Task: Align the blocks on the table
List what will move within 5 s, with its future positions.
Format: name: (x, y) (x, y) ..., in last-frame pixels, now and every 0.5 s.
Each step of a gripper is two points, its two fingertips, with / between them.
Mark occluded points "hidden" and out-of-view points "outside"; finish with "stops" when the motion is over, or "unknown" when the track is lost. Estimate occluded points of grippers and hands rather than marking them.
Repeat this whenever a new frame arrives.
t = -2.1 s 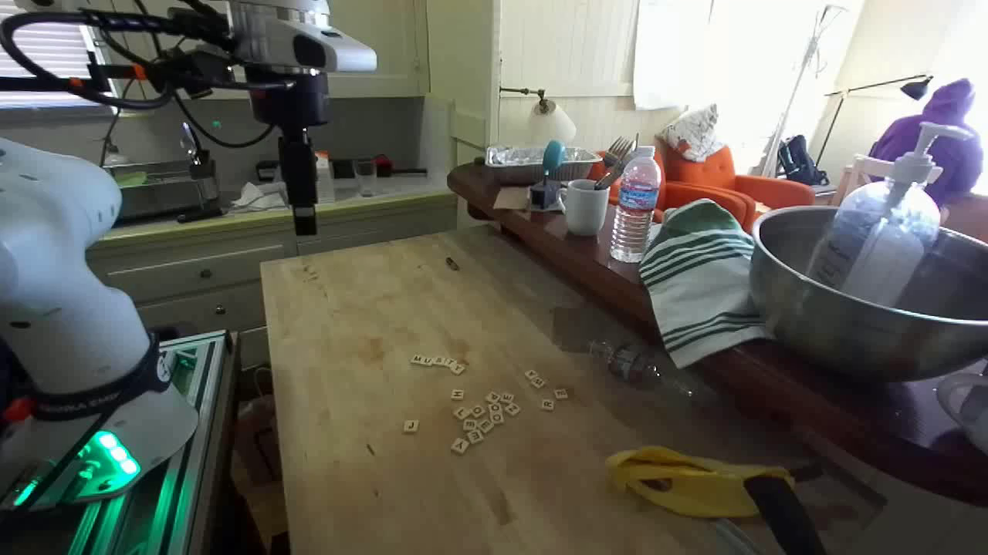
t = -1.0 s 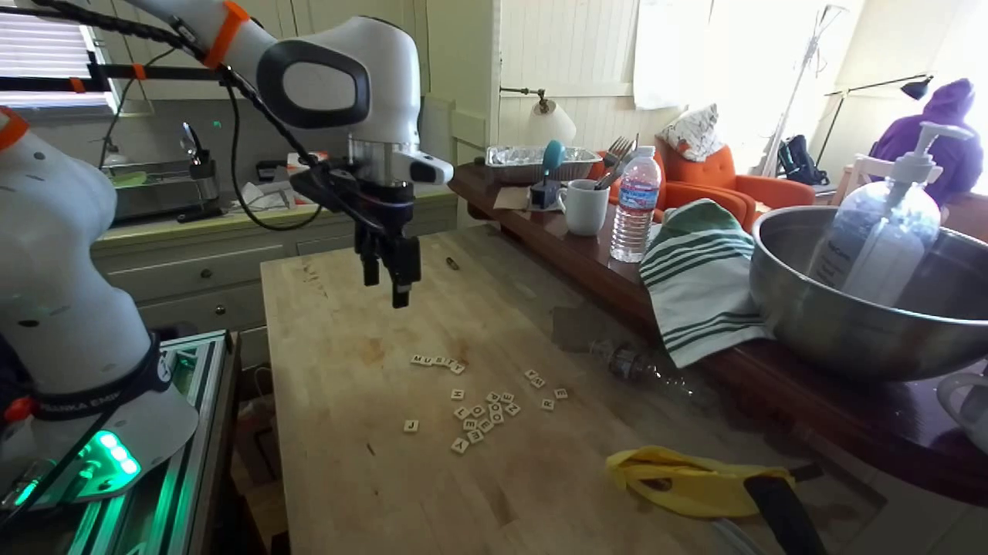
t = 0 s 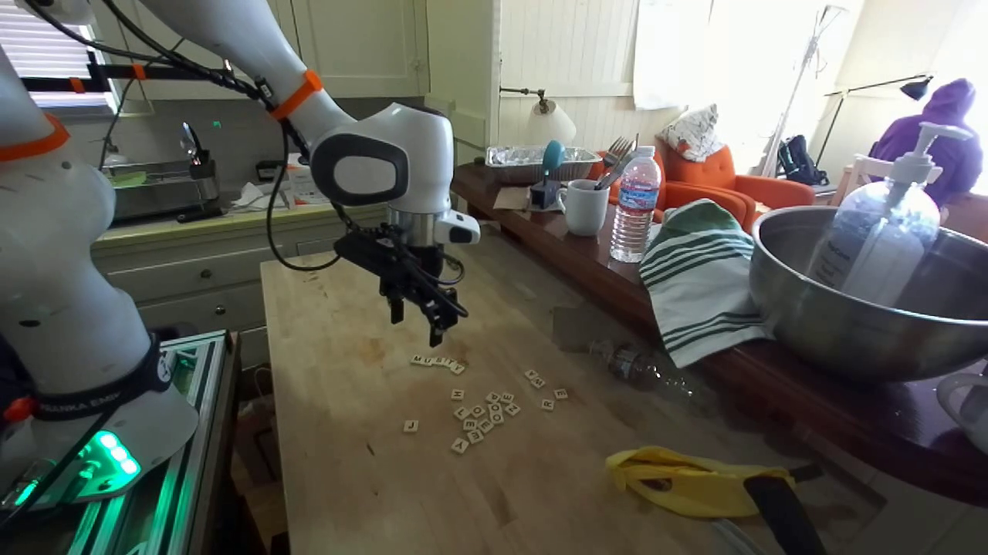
gripper: (435, 344)/(399, 323) (449, 341)/(420, 325) (450, 343)/(442, 339) (452, 354)/(451, 354) (454, 357)/(454, 357) (461, 371)/(461, 371) (475, 387)/(475, 387) (467, 391)/(467, 391) (460, 390)/(460, 390) (441, 376)/(441, 376) (444, 370)/(444, 370)

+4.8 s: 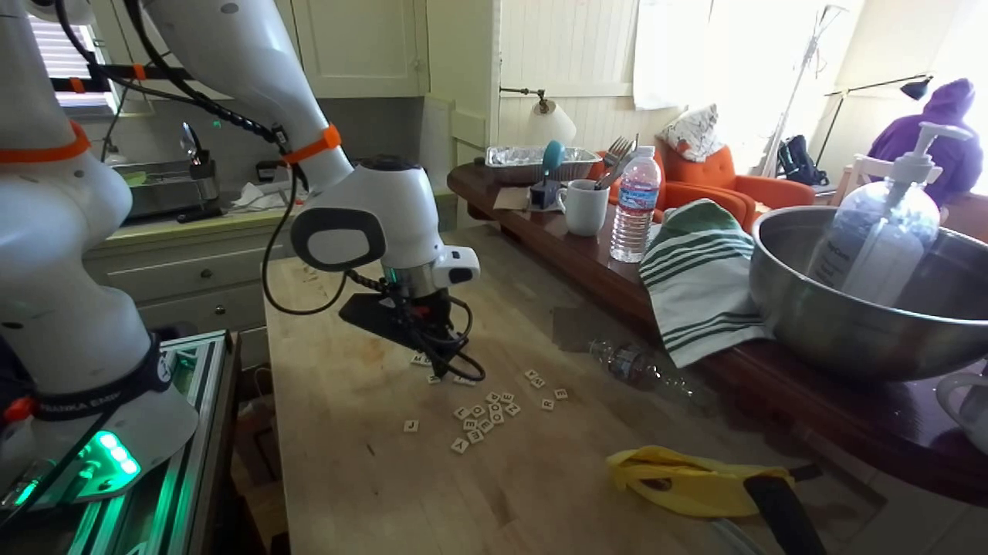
gripper: (442, 372)/(442, 372) (448, 366)/(447, 366) (453, 361)/(452, 361) (454, 359)/(454, 359) (454, 357)/(453, 357) (453, 356)/(453, 356) (445, 345)/(445, 345) (443, 342)/(443, 342) (448, 332)/(448, 332) (440, 363)/(440, 363) (431, 360)/(430, 360)

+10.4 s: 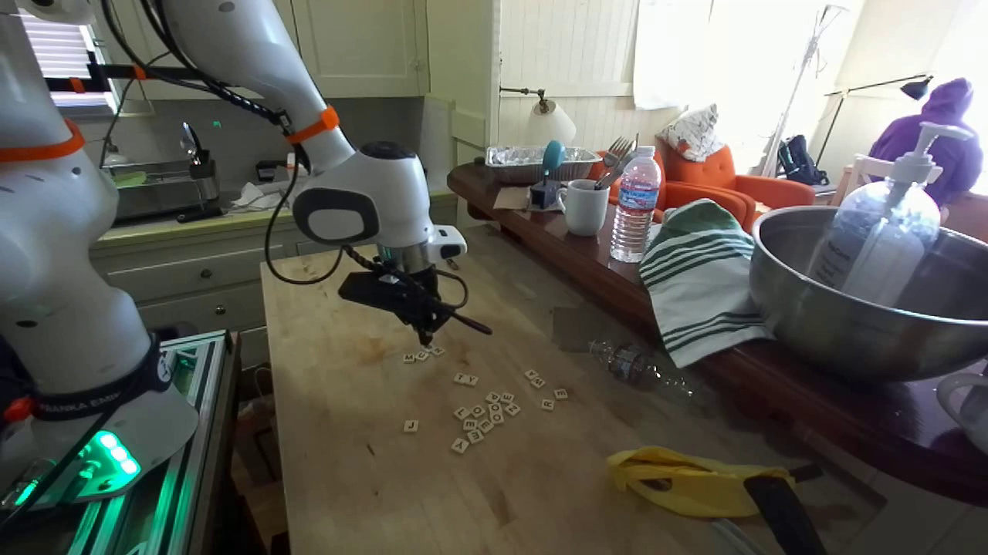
gripper: (427, 341)/(427, 341) (430, 343)/(430, 343) (433, 343)/(432, 342) (441, 344)/(440, 344) (443, 347)/(443, 346) (442, 345)/(441, 345) (441, 346)/(441, 346) (446, 351)/(446, 351) stops

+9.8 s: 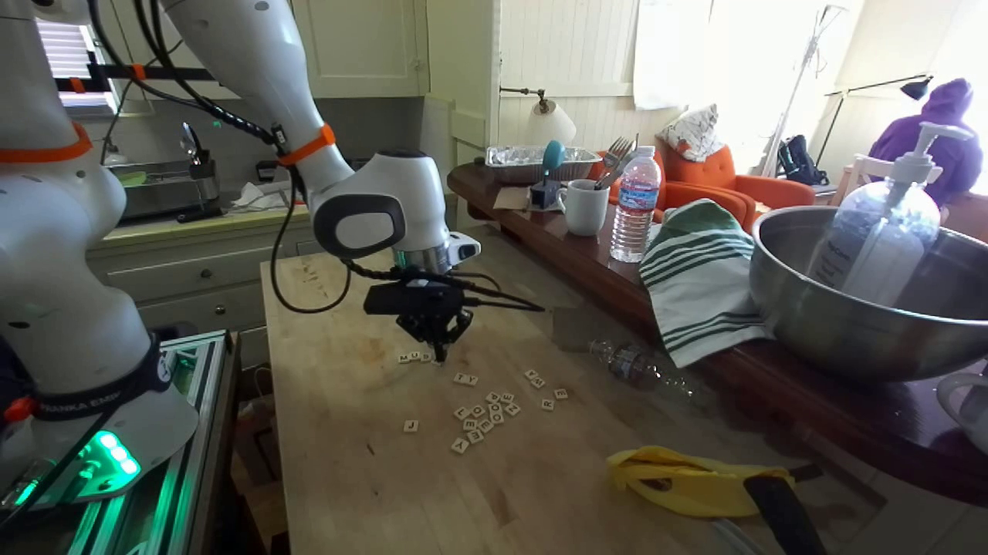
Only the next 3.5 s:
gripper: (443, 357)/(442, 357) (441, 355)/(440, 355) (436, 352)/(435, 352) (432, 350)/(432, 350) (437, 344)/(437, 344) (436, 341)/(435, 341) (419, 337)/(418, 337) (415, 330)/(405, 330)

